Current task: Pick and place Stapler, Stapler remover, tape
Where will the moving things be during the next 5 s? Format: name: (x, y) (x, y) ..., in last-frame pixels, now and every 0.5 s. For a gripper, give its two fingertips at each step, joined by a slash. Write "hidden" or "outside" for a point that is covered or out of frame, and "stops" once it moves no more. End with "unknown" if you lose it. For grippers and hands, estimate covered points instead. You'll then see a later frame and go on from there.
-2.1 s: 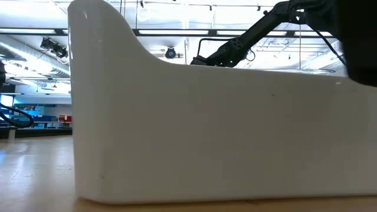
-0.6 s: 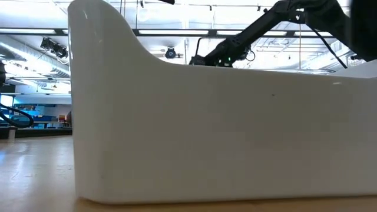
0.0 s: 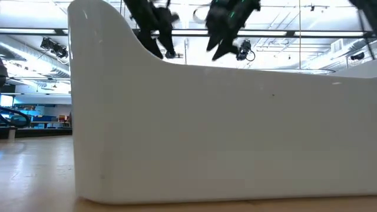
robot's left gripper: (164, 57)/(174, 53) (168, 104)/(180, 100) (174, 119)/(186, 114) (177, 128)/(190, 123) (177, 133)/(188, 130) (184, 130)/(186, 130) (184, 108)/(185, 107) (190, 58)/(191, 56) outside outside outside
robot's right gripper: (207, 52)/(212, 60) outside/(232, 10) outside outside outside outside outside outside stops

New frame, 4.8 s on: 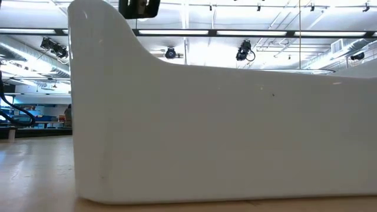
robot's left gripper: outside outside (206, 8)/outside (108, 46)/(113, 46) (89, 74)/(92, 77) (92, 111)/(96, 111) (100, 118)/(104, 118) (102, 127)/(105, 127) (100, 136)/(101, 136) (108, 106)/(108, 106) (134, 45)/(134, 44)
robot's right gripper: outside outside outside outside/(235, 0) outside/(235, 0) outside outside outside/(224, 1) outside/(224, 2) outside/(225, 2) outside/(228, 5)

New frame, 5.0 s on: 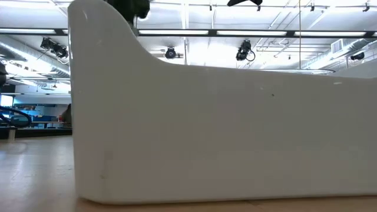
robot's left gripper: (134, 45)/(134, 44) outside outside outside outside outside outside (228, 4)/outside (213, 7)/outside (211, 7)/outside (211, 10)/outside
robot's right gripper: outside/(228, 5) outside/(233, 9) (232, 2)/(234, 12) (237, 5)/(239, 15) (238, 5)/(239, 15) (237, 5)/(239, 15) (238, 6)/(240, 15) (276, 15)/(278, 25) (337, 69)/(339, 72) (359, 114)/(364, 115) (375, 129)/outside

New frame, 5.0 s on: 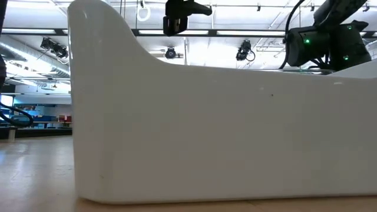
robot's left gripper: (211, 10)/outside (211, 13)/outside (211, 12)/outside (212, 13)/outside (212, 14)/outside (213, 13)/outside (213, 17)/outside (212, 29)/(217, 13) stops
robot's right gripper: (375, 129)/outside (363, 129)/(370, 132) (367, 140)/(374, 143) outside (364, 128)/(365, 129) (324, 87)/(325, 88) (296, 49)/(296, 50) outside outside outside outside

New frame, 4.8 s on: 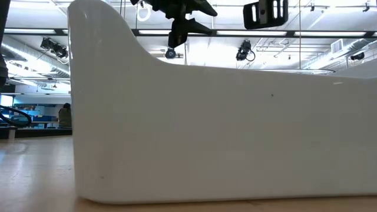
robot's left gripper: (212, 30)/(216, 15) (212, 30)/(216, 15) (212, 30)/(216, 15) (211, 22)/(213, 8) outside outside outside outside outside outside outside
robot's right gripper: outside outside outside outside outside outside outside outside outside (270, 34)/(268, 40) (285, 72)/(284, 76)

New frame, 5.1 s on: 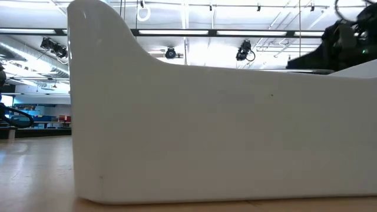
robot's left gripper: outside outside outside outside outside outside outside outside (50, 2)/outside outside (101, 24)/(94, 17)
robot's right gripper: (286, 65)/(285, 69) (304, 30)/(297, 37) (304, 31)/(297, 38) (303, 41)/(297, 47) (304, 51)/(297, 53) stops

